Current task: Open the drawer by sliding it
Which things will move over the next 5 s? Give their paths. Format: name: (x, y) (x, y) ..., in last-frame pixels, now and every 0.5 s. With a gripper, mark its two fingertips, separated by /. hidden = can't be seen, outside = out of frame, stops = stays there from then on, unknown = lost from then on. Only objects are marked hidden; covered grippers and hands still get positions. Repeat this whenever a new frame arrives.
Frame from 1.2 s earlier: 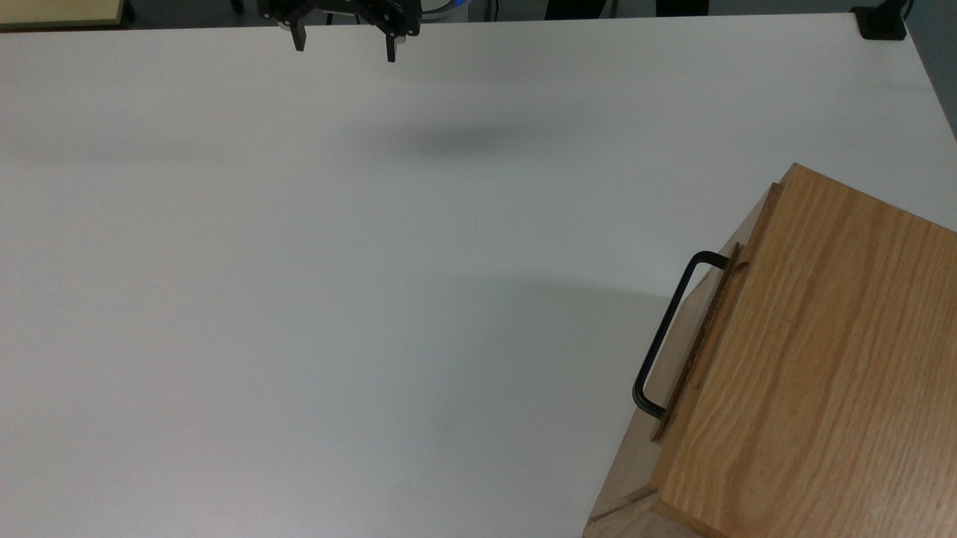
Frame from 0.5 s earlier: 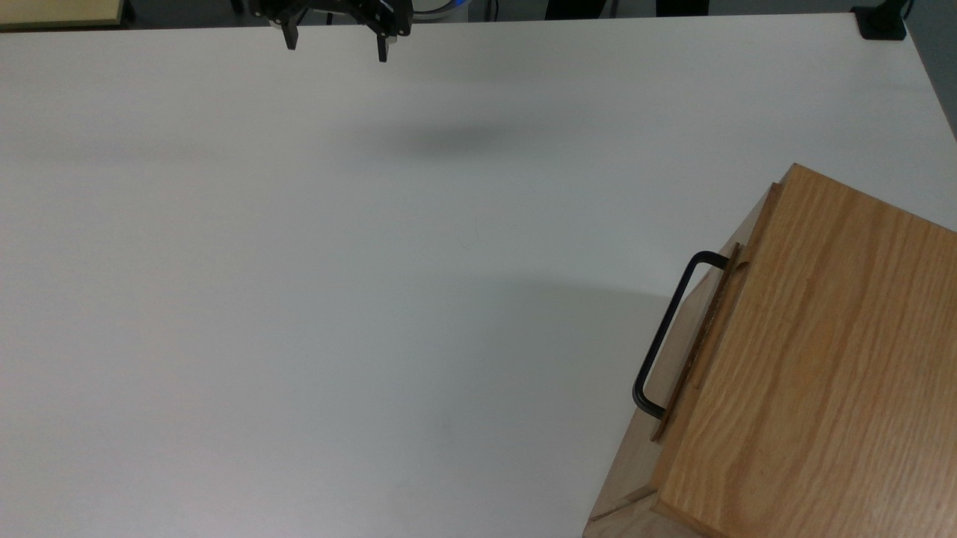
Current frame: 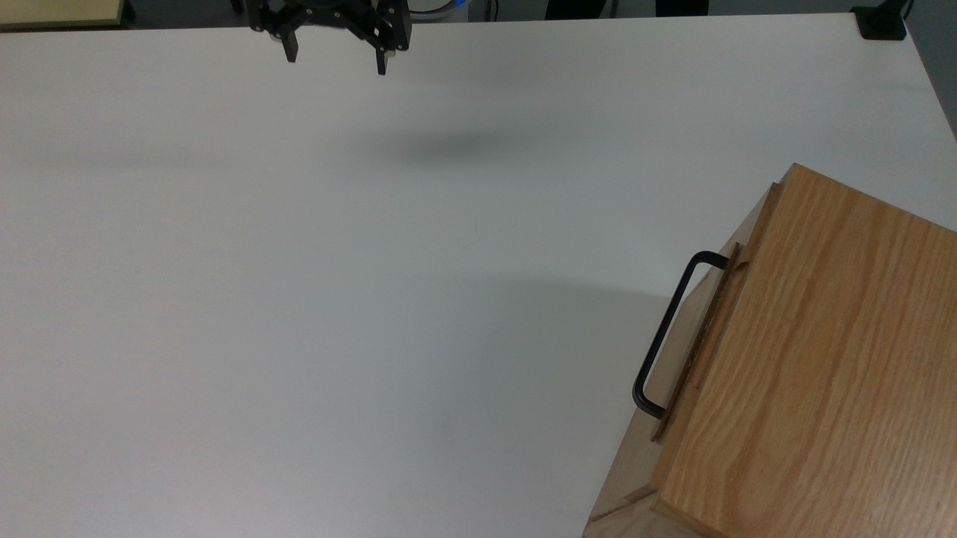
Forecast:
gripper: (298, 59)/(379, 71) (305, 104)/(383, 125) (366, 148)/(436, 179) (466, 233)/(524, 263) (562, 265)/(627, 287) (607, 285)/(683, 294) (635, 303)/(693, 309) (652, 311)/(674, 314) (655, 314)/(672, 315) (657, 320)/(683, 322) (664, 321)/(677, 322)

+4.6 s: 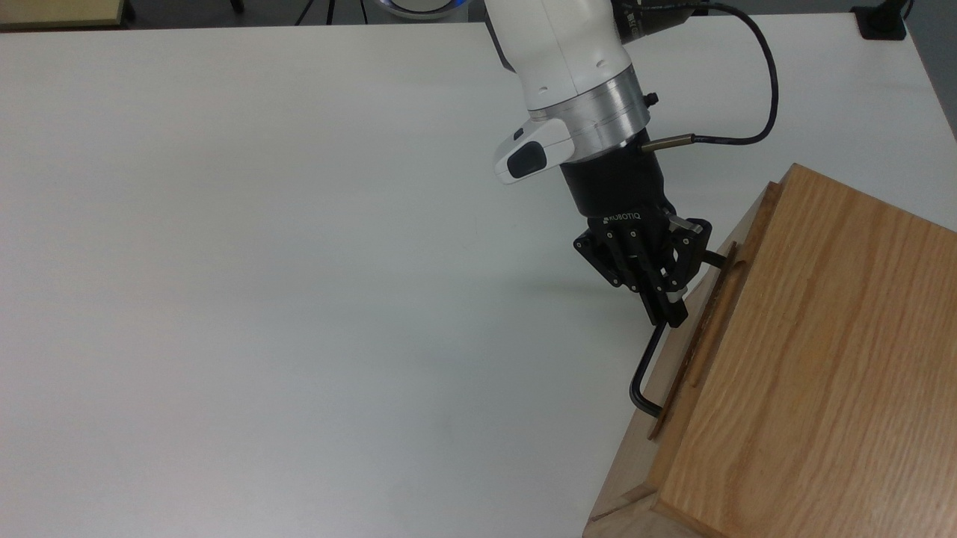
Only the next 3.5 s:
wooden drawer with black handle: (842, 407) (836, 404) (800, 388) (719, 355) (643, 325) (587, 302) (577, 297) (577, 297)
gripper: (664, 321)/(678, 322) (664, 321)/(677, 322) (633, 308)/(646, 309) (545, 269)/(557, 271) (479, 253)/(489, 255) (409, 237)/(427, 243) (353, 194)/(395, 212) (298, 94)/(366, 109)

